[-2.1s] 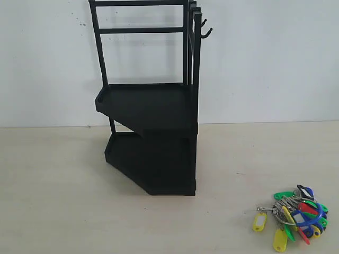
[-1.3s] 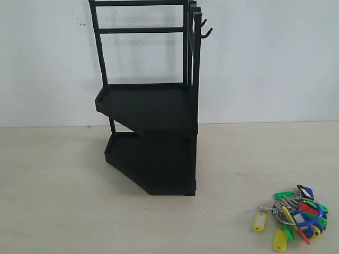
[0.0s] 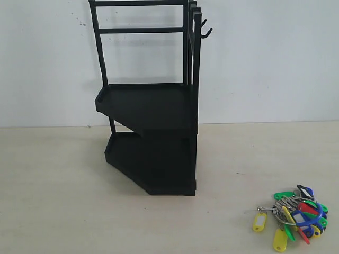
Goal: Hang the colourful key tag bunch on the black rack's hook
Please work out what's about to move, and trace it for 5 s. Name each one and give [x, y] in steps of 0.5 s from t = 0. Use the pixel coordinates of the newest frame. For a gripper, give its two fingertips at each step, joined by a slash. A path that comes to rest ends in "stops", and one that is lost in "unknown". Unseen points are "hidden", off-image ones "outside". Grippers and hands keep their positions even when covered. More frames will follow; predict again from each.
colourful key tag bunch: [295, 217] [295, 217] [295, 217] [295, 217] [295, 217] [295, 217] [293, 218] [294, 218] [290, 197] [281, 167] [282, 168]
robot's right gripper: outside outside outside [338, 212]/outside [313, 209]/outside [319, 223]/outside [304, 220]/[333, 229] [313, 222]/[316, 223] [327, 174]/[330, 175] [313, 143]/[316, 143] [301, 144]/[303, 144]

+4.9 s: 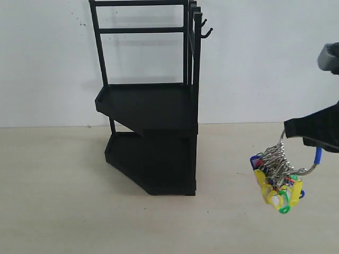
colourful key tag bunch: [283, 168] [276, 166] [265, 101] [241, 69] [215, 64] [209, 64] [209, 64] [205, 67] [198, 76] [195, 84] [196, 84]
robot's right gripper: [304, 141]/[307, 141] [293, 137]/[296, 137] [287, 64]/[290, 64] [261, 39]/[264, 39] [229, 36]/[231, 36] [224, 35]/[226, 35] [224, 37]/[226, 36] [211, 39]/[213, 39] [193, 34]/[219, 28] [211, 38]/[230, 35] [243, 68]/[261, 66]

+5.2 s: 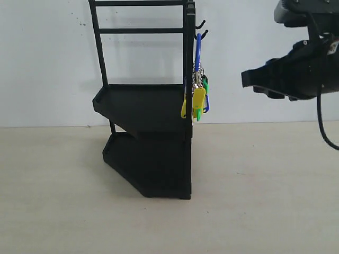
robot's right gripper: [252, 87]/[271, 85] [286, 155]/[286, 155] [290, 173]/[291, 173] [290, 174]/[291, 174] [311, 141]/[312, 141] outside outside outside outside outside outside

